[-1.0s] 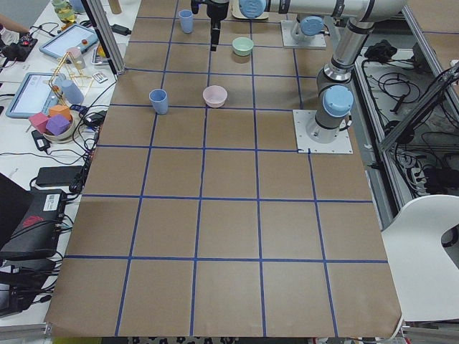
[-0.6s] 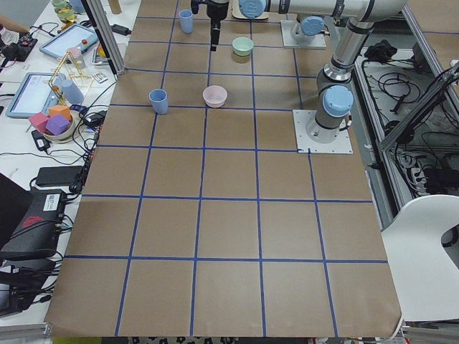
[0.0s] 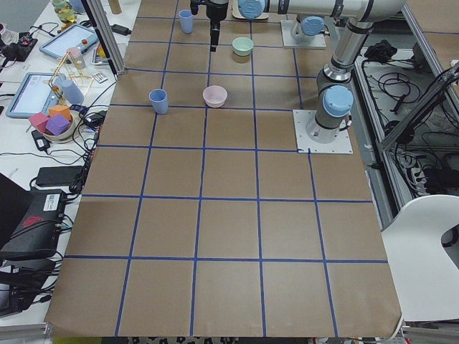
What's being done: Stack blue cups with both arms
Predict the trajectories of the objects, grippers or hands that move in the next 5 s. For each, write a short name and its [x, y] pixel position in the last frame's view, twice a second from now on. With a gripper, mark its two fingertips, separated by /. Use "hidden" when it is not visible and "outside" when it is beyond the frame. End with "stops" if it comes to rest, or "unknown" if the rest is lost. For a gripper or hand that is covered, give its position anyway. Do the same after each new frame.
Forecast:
blue cup: [159, 102] [159, 102] [159, 102] [160, 102] [160, 102] [160, 102] [160, 99] [161, 96] [165, 89] [182, 61] [191, 61]
robot's left gripper: [213, 52]/[213, 39] [204, 54]/[204, 40] [167, 74]/[172, 61] [147, 94]/[154, 82] [151, 101]/[157, 89] [151, 100]/[156, 88] [154, 97]/[159, 85] [159, 94]/[160, 91] [165, 79]/[165, 78] [184, 52]/[184, 51] [196, 51]/[196, 50]
robot's right gripper: outside outside outside outside outside [183, 8]/outside [187, 17]/[189, 9] [187, 21]/[190, 13] [190, 21]/[191, 20] [190, 17]/[190, 17] [190, 12]/[191, 12]

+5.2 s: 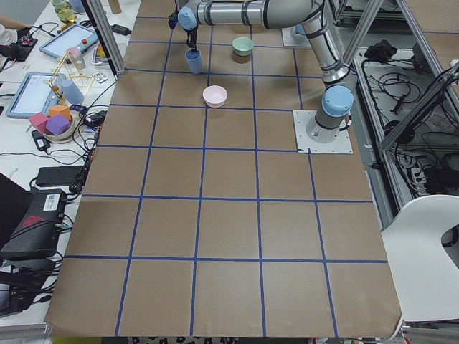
blue cup: hidden hidden hidden [196, 36] [195, 42] [195, 48] [195, 51] stops
robot's left gripper: [195, 53]/[195, 52] [189, 51]/[190, 43] [195, 31]/[194, 19] [215, 34]/[212, 22] [213, 46]/[212, 32] [209, 49]/[211, 35] [215, 47]/[217, 33] stops
robot's right gripper: [191, 12]/[191, 12] [191, 12]/[192, 12] [194, 19]/[194, 19] [199, 34]/[200, 33] [200, 41]/[200, 40] [199, 46]/[199, 45] [199, 46]/[199, 45] [198, 46]/[199, 45] [191, 36]/[196, 28] [197, 8]/[201, 0] outside

